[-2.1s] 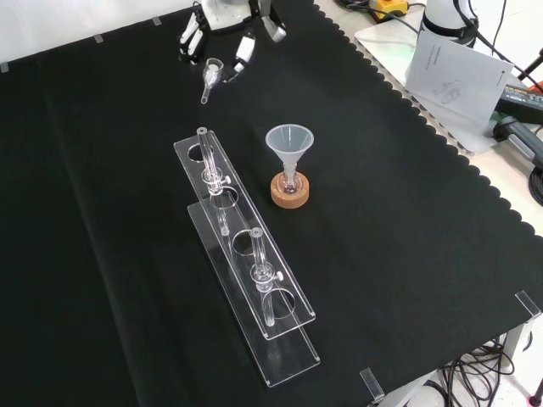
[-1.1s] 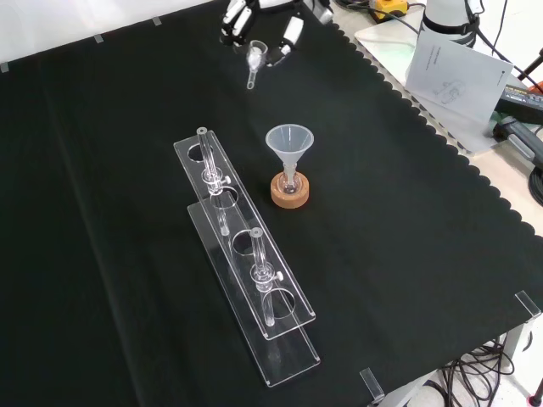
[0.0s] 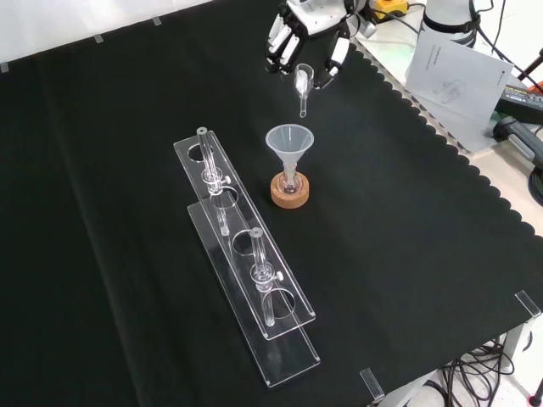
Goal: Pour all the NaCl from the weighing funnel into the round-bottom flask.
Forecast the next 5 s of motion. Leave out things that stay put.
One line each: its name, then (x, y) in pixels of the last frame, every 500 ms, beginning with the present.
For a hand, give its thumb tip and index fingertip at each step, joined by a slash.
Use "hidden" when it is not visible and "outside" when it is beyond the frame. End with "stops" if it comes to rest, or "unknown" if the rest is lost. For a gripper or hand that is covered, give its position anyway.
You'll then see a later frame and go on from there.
glass weighing funnel: (304, 86) (295, 93) (290, 95) stops
white NaCl powder: (301, 82) (293, 89) (289, 91) (287, 91) (286, 92) (285, 95) (285, 97) (288, 98) (288, 101) (288, 103) (288, 121)
five-fingered robot hand: (315, 86)/(285, 76) (307, 92)/(277, 85) (302, 94)/(272, 88) stops

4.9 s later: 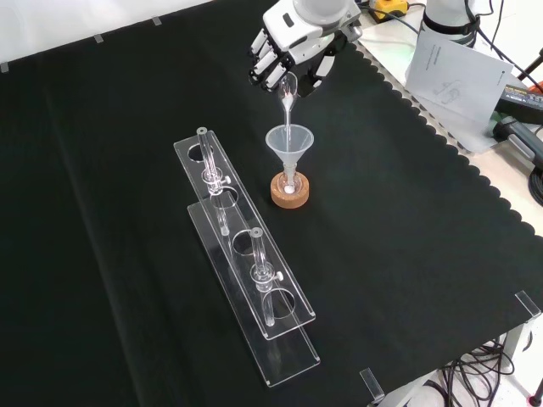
glass weighing funnel: (288, 96) (288, 95) (288, 95) (289, 96) (289, 96) (291, 97) (292, 97) (293, 97) (298, 102) (311, 99) (296, 89)
white NaCl powder: (288, 104) (289, 189) stops
five-fingered robot hand: (300, 93)/(268, 89) (300, 92)/(267, 88) (301, 92)/(268, 89) (301, 93)/(268, 90) (302, 92)/(268, 90) (304, 93)/(270, 92) (305, 93)/(271, 92) (305, 93)/(271, 92) (312, 96)/(279, 96) (325, 94)/(291, 93) (310, 86)/(275, 82)

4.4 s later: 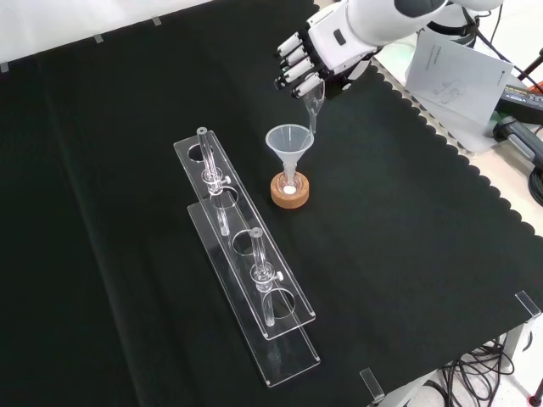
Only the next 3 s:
glass weighing funnel: (314, 101) (299, 91) (284, 82) (272, 73) (271, 71) (268, 67) (265, 64)
five-fingered robot hand: (327, 96)/(294, 95) (313, 88)/(279, 84) (298, 79)/(263, 73) (286, 73)/(250, 64) (284, 71)/(251, 60) (281, 68)/(250, 56) (278, 65)/(246, 53)

